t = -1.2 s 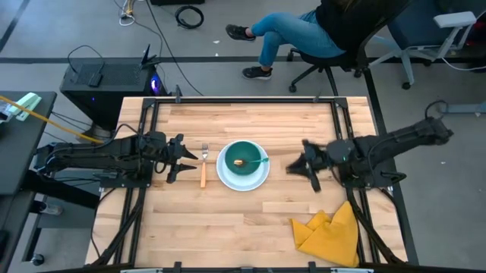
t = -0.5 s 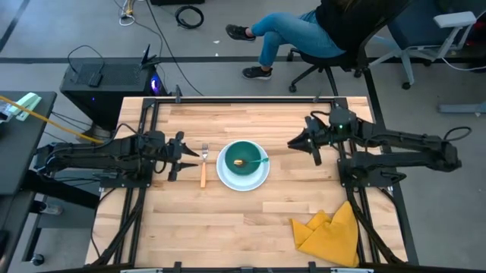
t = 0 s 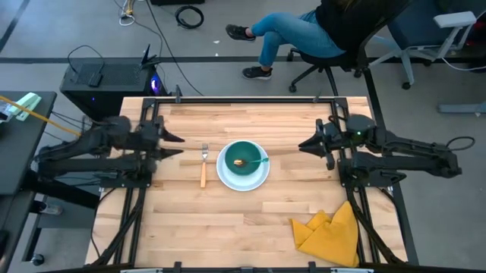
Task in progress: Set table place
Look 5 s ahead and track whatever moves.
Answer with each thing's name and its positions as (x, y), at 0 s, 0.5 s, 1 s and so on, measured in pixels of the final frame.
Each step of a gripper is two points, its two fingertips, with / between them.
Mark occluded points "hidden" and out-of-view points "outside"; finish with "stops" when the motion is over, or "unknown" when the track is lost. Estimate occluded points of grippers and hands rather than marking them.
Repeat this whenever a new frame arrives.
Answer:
robot's left gripper: (186, 141)/(185, 151) (174, 145)/(173, 155) (174, 147)/(172, 156) (174, 147)/(173, 157) (184, 152)/(183, 160) (188, 151)/(189, 159) stops
robot's right gripper: (298, 149)/(298, 146) (303, 154)/(302, 151) (305, 155)/(304, 152) (310, 152)/(309, 149) (304, 155)/(303, 152) (301, 150)/(301, 147) stops

